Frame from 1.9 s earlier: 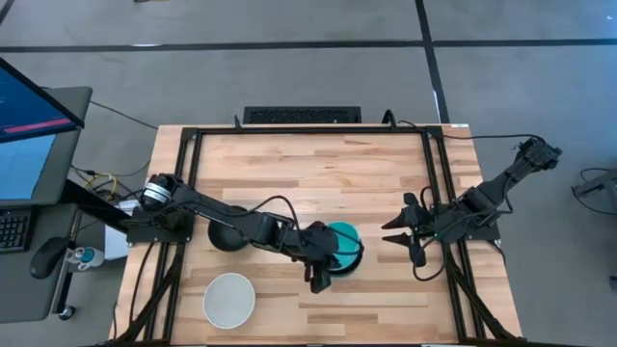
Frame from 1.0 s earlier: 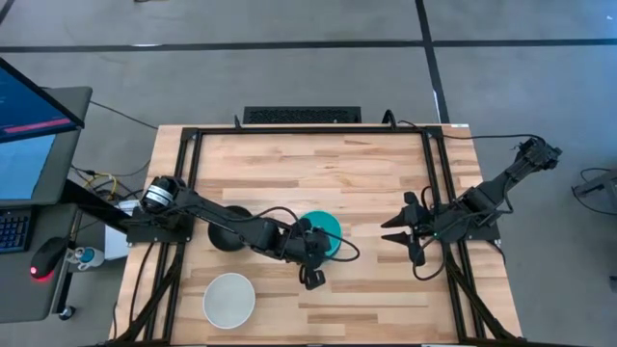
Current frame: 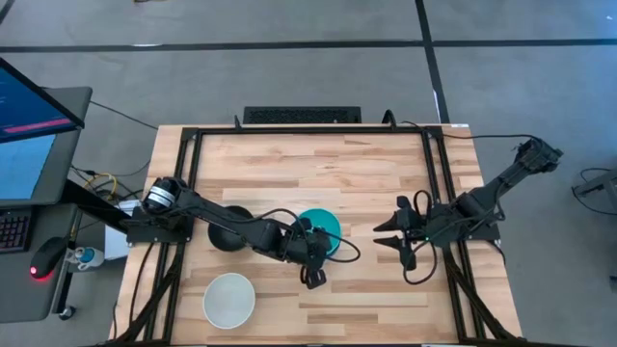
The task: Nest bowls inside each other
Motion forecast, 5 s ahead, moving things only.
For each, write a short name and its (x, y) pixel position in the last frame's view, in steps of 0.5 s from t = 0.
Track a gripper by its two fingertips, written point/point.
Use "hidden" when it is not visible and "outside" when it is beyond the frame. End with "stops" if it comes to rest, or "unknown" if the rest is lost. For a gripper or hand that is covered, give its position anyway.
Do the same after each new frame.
black bowl: (231, 228) (231, 228) (231, 228) (231, 228) (231, 228) (231, 228) (233, 229) (235, 230) (237, 228) (238, 222) (243, 217)
robot's left gripper: (322, 256)/(322, 256) (325, 260)/(327, 267) (328, 238)/(331, 248) (313, 221)/(316, 231) (270, 195)/(275, 204) (245, 212)/(250, 219) (245, 228)/(250, 233) (251, 238)/(257, 243) (253, 241)/(255, 242) (250, 238)/(250, 238) (255, 232)/(255, 232)
robot's right gripper: (374, 241)/(374, 230) (370, 244)/(370, 233) (370, 244)/(370, 233) (367, 245)/(366, 234) (352, 231)/(352, 220) (329, 227)/(330, 215) (318, 217)/(320, 205) (319, 218)/(321, 206) (320, 222)/(321, 210) stops

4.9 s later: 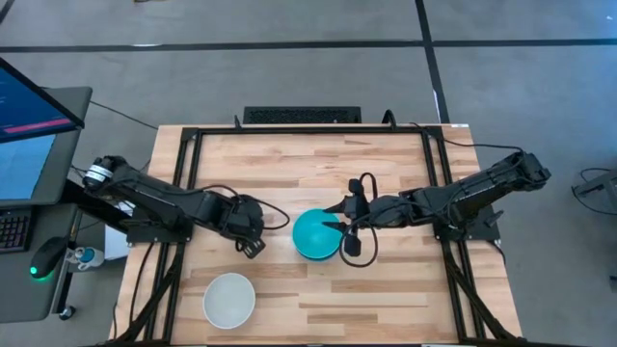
teal bowl: (317, 234) (317, 234) (317, 234) (317, 234) (315, 234) (308, 231) (301, 227) (297, 223) stops
black bowl: (239, 218) (261, 215) (282, 212) (304, 209) (307, 218) (306, 227) (299, 223) (295, 219) stops
robot's left gripper: (252, 232)/(252, 232) (269, 228)/(269, 228) (297, 232)/(297, 232) (311, 230)/(311, 230) (318, 235)/(318, 235) (317, 248)/(317, 248) (306, 241)/(306, 241) (303, 243)/(303, 243) (304, 233)/(305, 239) (316, 224)/(318, 232) (289, 193)/(294, 201)
robot's right gripper: (322, 224)/(323, 212) (327, 230)/(328, 218) (345, 237)/(345, 224) (370, 233)/(370, 222) (373, 235)/(374, 224) (373, 235)/(374, 224) (373, 235)/(373, 224) (372, 235)/(373, 224) (371, 231)/(372, 221) (371, 236)/(370, 225) (349, 250)/(349, 238)

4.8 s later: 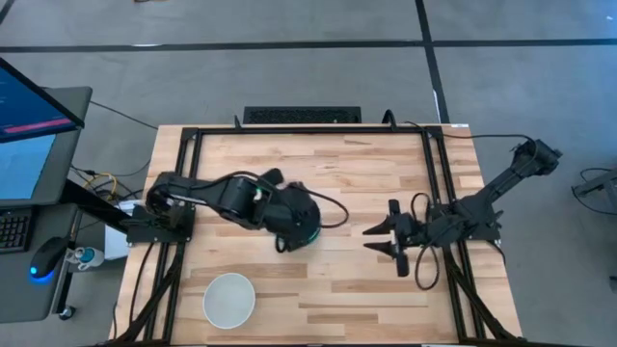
robot's left gripper: (299, 202)/(302, 211) (281, 187)/(286, 195) (233, 212)/(238, 218) (205, 240)/(206, 248) (201, 275)/(197, 284) (194, 259)/(189, 266) (192, 250)/(187, 258) (192, 249)/(188, 257) (193, 249)/(189, 257) (193, 249)/(189, 257) (200, 248)/(198, 256)
robot's right gripper: (364, 245)/(363, 233) (327, 261)/(326, 248) (301, 271)/(299, 258) (296, 259)/(294, 246) (293, 255)/(292, 243) (274, 273)/(272, 261) (268, 278)/(260, 270) (262, 287)/(254, 280) (252, 294)/(244, 287) (257, 303)/(249, 296) (245, 275)/(241, 261)

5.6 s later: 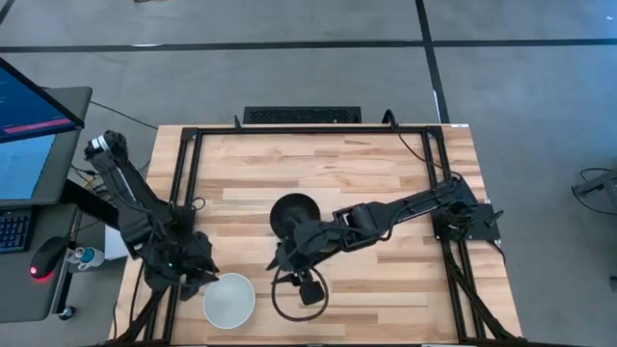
white bowl: (229, 301) (229, 301) (228, 301) (225, 301) (225, 301) (225, 301) (234, 290) (243, 279) (252, 265) (263, 238) (275, 213)
robot's left gripper: (219, 272)/(218, 279) (217, 280)/(218, 287) (220, 278)/(222, 285) (220, 273)/(222, 280) (219, 270)/(221, 277) (221, 271)/(223, 278) (226, 270)/(226, 270) (234, 266)/(234, 266) (241, 237)/(241, 237) (247, 211)/(247, 211) (262, 191)/(262, 191)
robot's right gripper: (272, 282)/(267, 268) (273, 284)/(270, 269) (270, 284)/(267, 269) (270, 283)/(266, 268) (269, 281)/(266, 267) (269, 281)/(266, 267) (270, 283)/(267, 268) (275, 285)/(272, 270) (284, 283)/(281, 269) (303, 261)/(298, 246) (325, 219)/(321, 204)

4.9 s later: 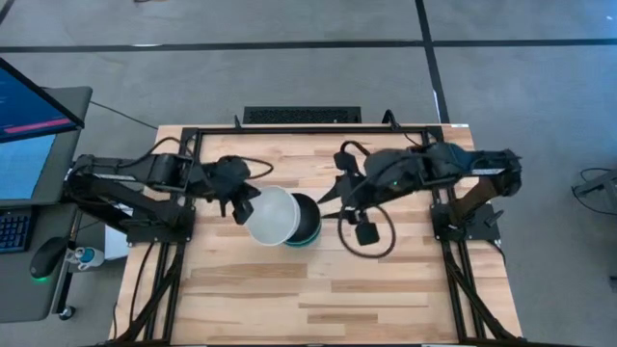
black bowl: (295, 218) (295, 218) (295, 218) (297, 219) (299, 222) (302, 223) (304, 223) stops
white bowl: (272, 216) (283, 209) (285, 208) (288, 211) (295, 217) (300, 221) (302, 220) stops
robot's left gripper: (259, 193)/(259, 193) (274, 185)/(274, 185) (271, 184)/(271, 184) (281, 192)/(281, 192) (282, 195)/(282, 195) (295, 196)/(295, 198) (301, 194)/(303, 198) (309, 174)/(311, 179) (310, 168)/(312, 173) (316, 174)/(317, 180) (277, 162)/(277, 168)
robot's right gripper: (323, 220)/(319, 205) (335, 210)/(331, 196) (349, 220)/(347, 209) (348, 214)/(348, 203) (351, 220)/(351, 209) (351, 221)/(352, 210) (351, 221)/(352, 210) (353, 218)/(353, 207) (352, 218)/(353, 208) (356, 217)/(353, 206) (395, 213)/(389, 201)

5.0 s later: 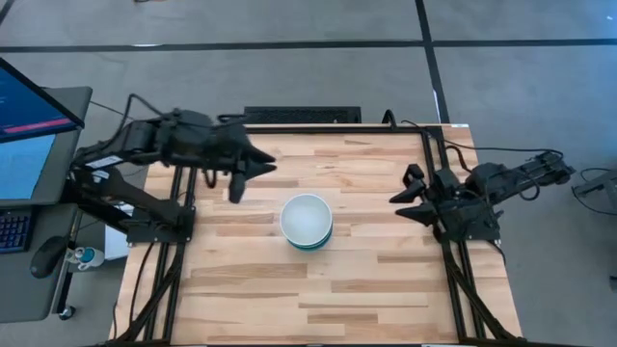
robot's left gripper: (277, 162)/(277, 168) (251, 175)/(251, 181) (235, 202)/(233, 208) (230, 210)/(228, 215) (239, 212)/(238, 217) (239, 210)/(238, 215) (239, 208)/(238, 213) (244, 212)/(243, 217) stops
robot's right gripper: (395, 213)/(389, 201) (396, 209)/(391, 198) (386, 215)/(383, 204) (379, 224)/(375, 213) (377, 227)/(374, 216) (383, 229)/(379, 219) (376, 225)/(374, 215) (372, 214)/(371, 204) (370, 206)/(371, 196) stops

